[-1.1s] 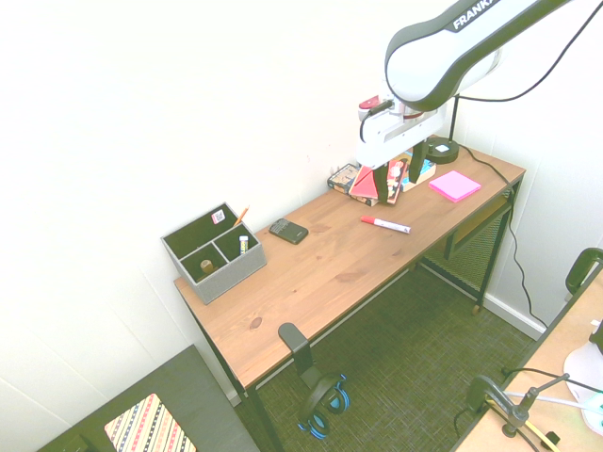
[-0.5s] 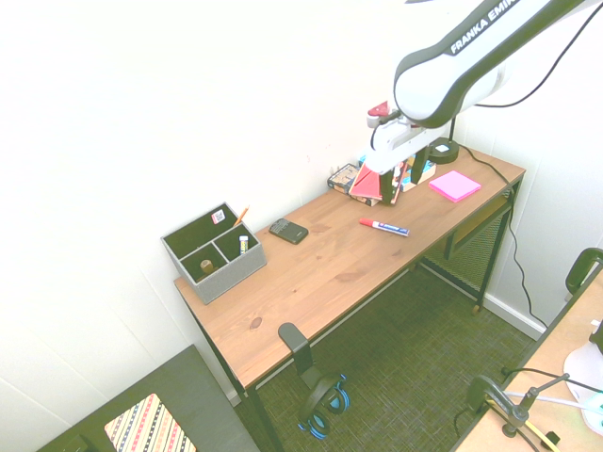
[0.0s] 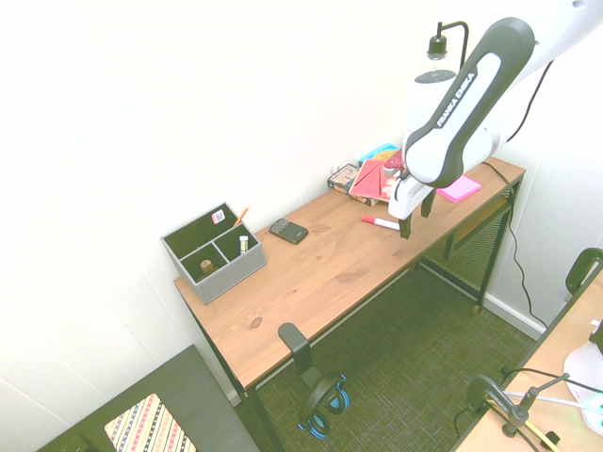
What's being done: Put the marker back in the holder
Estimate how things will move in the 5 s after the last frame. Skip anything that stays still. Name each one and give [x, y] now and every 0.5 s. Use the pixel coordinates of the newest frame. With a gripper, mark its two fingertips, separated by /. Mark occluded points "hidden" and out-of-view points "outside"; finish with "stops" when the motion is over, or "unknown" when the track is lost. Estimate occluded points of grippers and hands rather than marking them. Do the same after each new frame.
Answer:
white marker with red cap: [385, 225] [385, 225] [385, 225] [385, 225] [385, 225] [381, 219] [372, 207] [316, 212] [269, 230] [250, 231] [232, 233]
robot gripper with black fingers: [405, 238]/[425, 217] [391, 230]/[408, 210] [384, 231]/[400, 210] [381, 232]/[395, 214] [382, 230]/[390, 220] [378, 224]/[384, 217] [367, 211]/[375, 204] [309, 216]/[318, 210] [262, 233]/[272, 232] [245, 233]/[254, 234] [228, 234]/[236, 235]

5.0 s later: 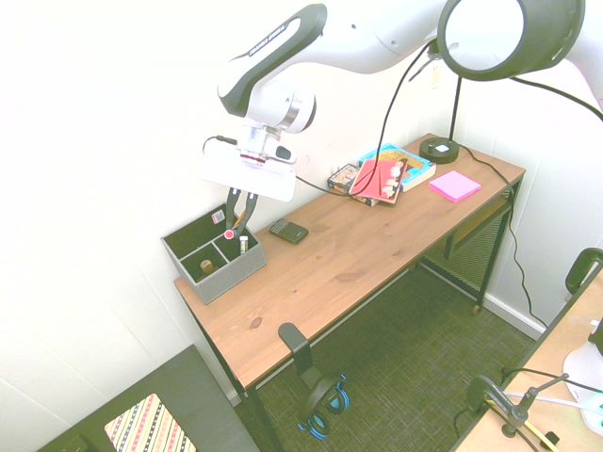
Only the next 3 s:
white marker with red cap: [232, 233] [228, 241] [227, 245] [230, 254] stops
robot gripper with black fingers: [228, 234]/[236, 235] [225, 242]/[234, 244] [224, 246]/[234, 249] [221, 242]/[239, 247] [243, 222]/[268, 221] [288, 188]/[319, 175] [327, 158]/[363, 135]

